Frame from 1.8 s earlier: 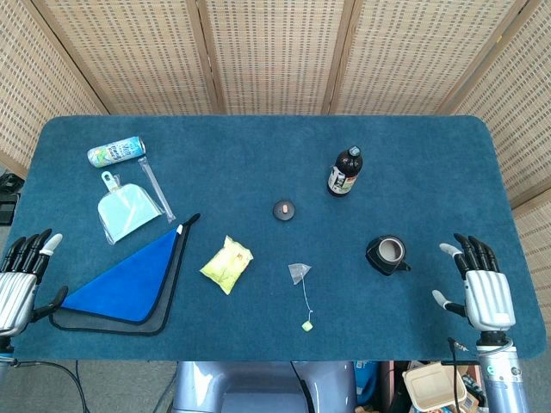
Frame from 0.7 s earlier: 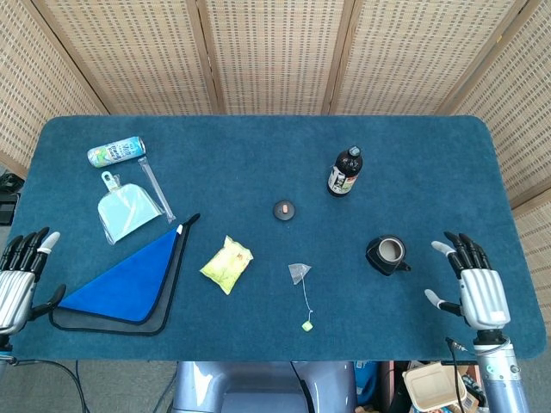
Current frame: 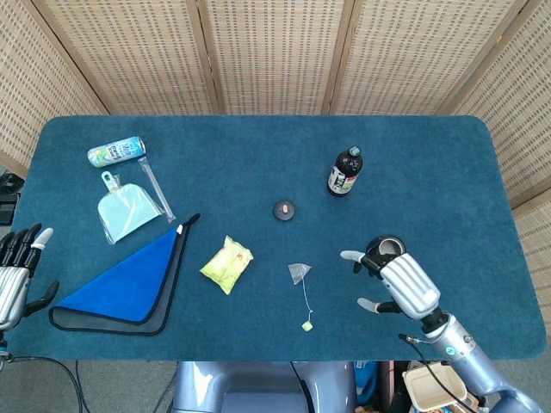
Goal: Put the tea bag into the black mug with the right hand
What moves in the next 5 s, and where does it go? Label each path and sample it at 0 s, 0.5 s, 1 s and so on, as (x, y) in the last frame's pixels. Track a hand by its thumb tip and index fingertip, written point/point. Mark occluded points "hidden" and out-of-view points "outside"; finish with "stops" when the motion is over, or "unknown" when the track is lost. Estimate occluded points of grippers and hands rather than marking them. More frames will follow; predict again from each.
right robot hand: (359, 300)/(342, 254) (327, 316)/(298, 279) (313, 323)/(286, 297) (308, 325)/(290, 308) (309, 326)/(295, 312) (312, 330)/(298, 318) (313, 333)/(300, 322) (314, 333)/(303, 324) (313, 332)/(305, 325) stops

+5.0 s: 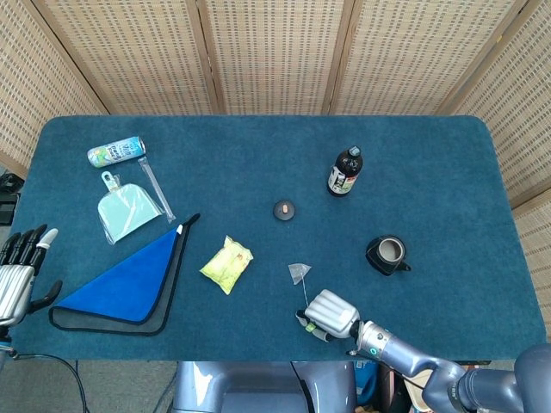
tea bag with string and green tag: (300, 275) (300, 275) (300, 275) (303, 272) (317, 265) (327, 244) (368, 232) (392, 231) (392, 230) (397, 233) (407, 240)
left robot hand: (60, 282)/(56, 231) (59, 282)/(54, 231) (62, 283)/(58, 231) (65, 284)/(63, 232) stops
right robot hand: (311, 329)/(307, 326) (311, 327)/(307, 325) (314, 305)/(310, 302) (322, 278)/(318, 273) (333, 255)/(329, 249) (356, 231)/(350, 223) (388, 212)/(384, 204) (407, 213)/(405, 204) (416, 216)/(413, 207) (425, 219)/(422, 210) (425, 226)/(422, 217)

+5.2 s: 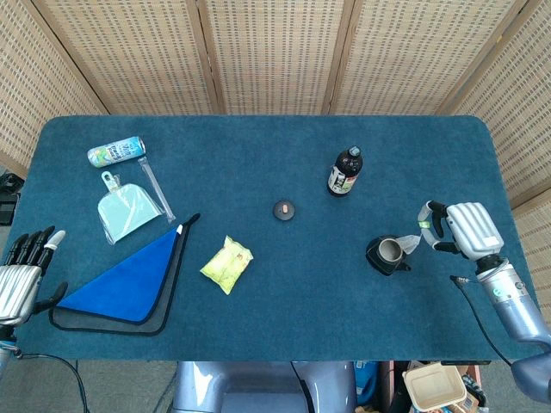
tea bag with string and green tag: (410, 242) (403, 244) (391, 246) (390, 249) stops
right robot hand: (424, 229)/(421, 220) (405, 231)/(401, 224) (392, 237)/(387, 229) (390, 244)/(385, 237) (368, 256)/(374, 240) (369, 252)/(371, 232) (387, 244)/(382, 235) (384, 252)/(386, 243) (392, 253)/(392, 243) stops

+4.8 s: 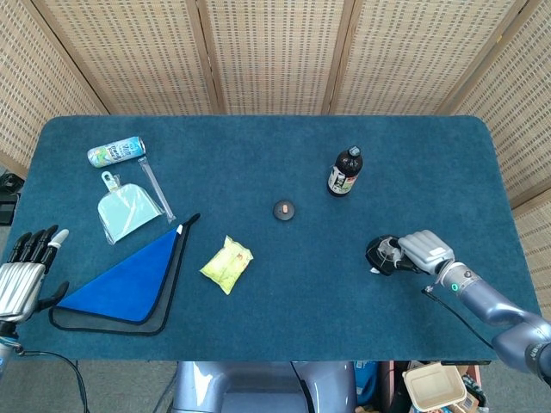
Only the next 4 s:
left robot hand: (67, 283)/(67, 231) (68, 284)/(68, 231) (67, 284)/(67, 232) (67, 284)/(67, 233) (66, 285)/(65, 233) (63, 285)/(63, 232) (57, 286)/(52, 233) (59, 294)/(55, 243) (64, 299)/(59, 247)
right robot hand: (393, 256)/(390, 244) (398, 256)/(396, 244) (394, 258)/(391, 245) (394, 258)/(391, 246) (399, 251)/(393, 243) (406, 240)/(397, 231) (422, 231)/(424, 205) (443, 255)/(455, 219) (449, 268)/(463, 232)

